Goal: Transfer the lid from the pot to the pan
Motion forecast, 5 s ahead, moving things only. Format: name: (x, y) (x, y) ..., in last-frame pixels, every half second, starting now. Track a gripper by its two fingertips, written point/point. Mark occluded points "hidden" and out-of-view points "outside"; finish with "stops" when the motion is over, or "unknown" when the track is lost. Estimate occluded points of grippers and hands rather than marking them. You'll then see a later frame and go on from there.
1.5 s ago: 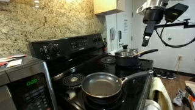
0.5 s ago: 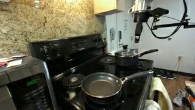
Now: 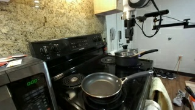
glass lid with steel rim and black knob: (126, 52) (126, 52) (126, 52) (126, 52) (126, 52) (126, 52) (126, 52) (126, 52) (126, 52) (127, 52) (128, 48)
gripper: (131, 41)/(128, 43) (127, 43)/(123, 45) (128, 43)/(125, 45) (130, 45)/(126, 47) (129, 46)/(125, 47) (128, 45)/(123, 47) (127, 46)/(123, 48) (129, 47)/(125, 49) (129, 48)/(127, 49) (129, 48)/(128, 49) (131, 45)/(129, 46)

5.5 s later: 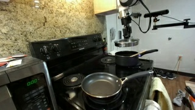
glass lid with steel rim and black knob: (127, 42) (119, 41) (113, 49) (114, 56) (114, 60) (109, 68) (105, 77) (104, 79) (103, 81) stops
gripper: (130, 39)/(128, 40) (122, 37)/(121, 38) (115, 44)/(116, 45) (115, 52)/(117, 53) (116, 54)/(118, 56) (111, 61)/(114, 63) (107, 69)/(111, 71) (106, 72)/(110, 74) (104, 73)/(108, 75) (104, 73)/(108, 76) (103, 72)/(108, 75)

